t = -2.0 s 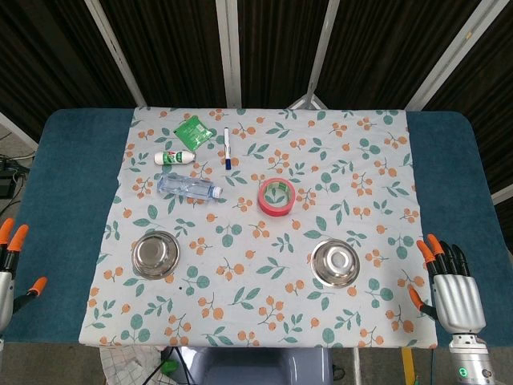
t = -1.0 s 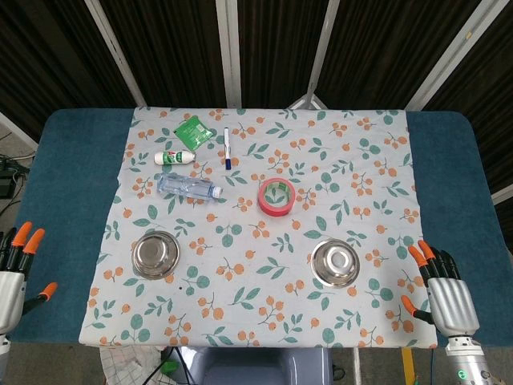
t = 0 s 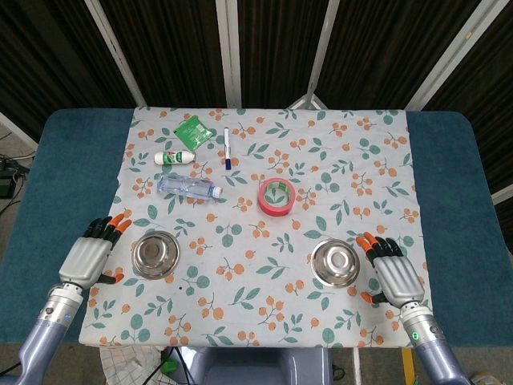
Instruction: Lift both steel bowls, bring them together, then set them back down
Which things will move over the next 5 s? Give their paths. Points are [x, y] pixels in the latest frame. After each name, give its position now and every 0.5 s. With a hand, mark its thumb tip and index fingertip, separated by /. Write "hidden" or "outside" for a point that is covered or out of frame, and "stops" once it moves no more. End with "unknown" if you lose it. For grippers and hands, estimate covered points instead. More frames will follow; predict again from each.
steel bowl: [335, 263] [335, 263] [335, 263] [335, 263] [335, 263] [336, 265] [336, 268] [334, 270] [332, 272] [330, 273] [327, 270]
left robot hand: [122, 276]/[130, 221] [145, 278]/[156, 226] [152, 277]/[163, 227] [155, 276]/[166, 226] [155, 276]/[166, 225] [152, 274]/[162, 226] stops
right robot hand: [362, 294]/[358, 238] [350, 295]/[344, 241] [343, 294]/[335, 241] [337, 293]/[328, 245] [327, 290]/[318, 242] [329, 290]/[321, 244] [332, 287]/[325, 241] [332, 287]/[325, 244] [329, 289]/[323, 247] [327, 289]/[321, 248] [324, 287]/[319, 246]

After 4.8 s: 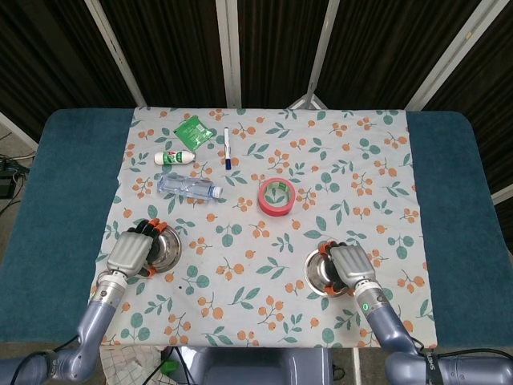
steel bowl: [159, 249] [154, 245] [159, 237] [173, 244] [168, 236] [175, 236] [186, 235] [197, 237] [201, 245] [208, 246] [219, 249]
steel bowl: [329, 273] [325, 267] [325, 254] [315, 242] [318, 236] [319, 237] [300, 237] [282, 237] [273, 236] [264, 244] [256, 250]
left robot hand: [155, 271]/[166, 224] [150, 267]/[160, 221] [155, 261]/[163, 211] [176, 272]/[180, 213] [176, 267]/[177, 205] [185, 267]/[185, 202] [197, 266]/[196, 202] [207, 268]/[206, 204] [212, 276]/[211, 211] [219, 277]/[218, 212] [228, 280]/[228, 215]
right robot hand: [325, 289]/[320, 249] [323, 285]/[317, 243] [322, 274]/[319, 230] [315, 264]/[313, 217] [319, 257]/[316, 208] [325, 258]/[314, 205] [303, 260]/[296, 206] [283, 261]/[279, 207] [275, 260]/[270, 205] [267, 268]/[260, 213] [260, 275]/[252, 218]

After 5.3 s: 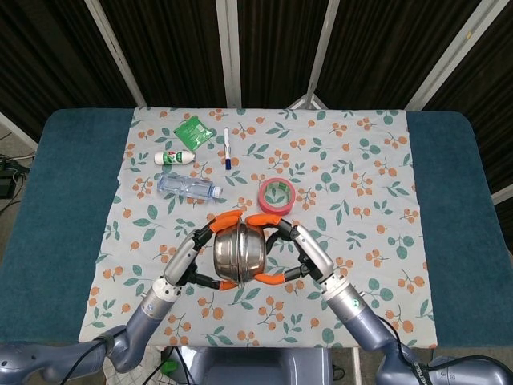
steel bowl: [228, 253] [232, 251] [202, 243] [201, 240] [222, 250] [225, 254] [213, 247] [197, 238] [189, 240] [178, 248] [169, 256]
steel bowl: [252, 252] [256, 251] [285, 230] [279, 238] [261, 251] [253, 254] [271, 245] [297, 238] [307, 247] [310, 257] [315, 261]
left robot hand: [236, 284]/[237, 219] [240, 281]/[242, 217] [211, 276]/[209, 211] [210, 272]/[208, 208] [229, 282]/[230, 219] [235, 284]/[233, 221] [221, 278]/[219, 216] [201, 267]/[205, 209] [187, 265]/[200, 211] [173, 272]/[190, 220] [162, 279]/[181, 229]
right robot hand: [256, 277]/[248, 220] [259, 276]/[250, 218] [287, 254]/[282, 200] [282, 262]/[276, 207] [265, 275]/[256, 220] [255, 280]/[246, 223] [274, 268]/[268, 212] [299, 262]/[295, 209] [314, 272]/[300, 226] [318, 282]/[297, 242] [323, 285]/[300, 246]

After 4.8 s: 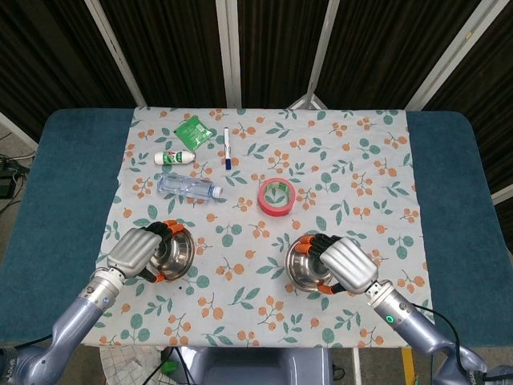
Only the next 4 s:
steel bowl: [310, 263] [323, 257] [333, 257] [334, 261] [337, 264] stops
left robot hand: [163, 278]/[183, 227] [159, 280]/[179, 232] [158, 281]/[178, 234] [157, 282]/[177, 235] [152, 282]/[175, 233] [152, 282]/[176, 229] [135, 277]/[151, 220] [78, 293]/[77, 235] [65, 301]/[56, 244]
right robot hand: [318, 287]/[296, 248] [331, 281]/[307, 244] [342, 280]/[318, 243] [342, 283]/[320, 246] [345, 283]/[324, 246] [349, 289]/[327, 244] [350, 264]/[343, 214] [396, 281]/[399, 231] [419, 296]/[426, 245]

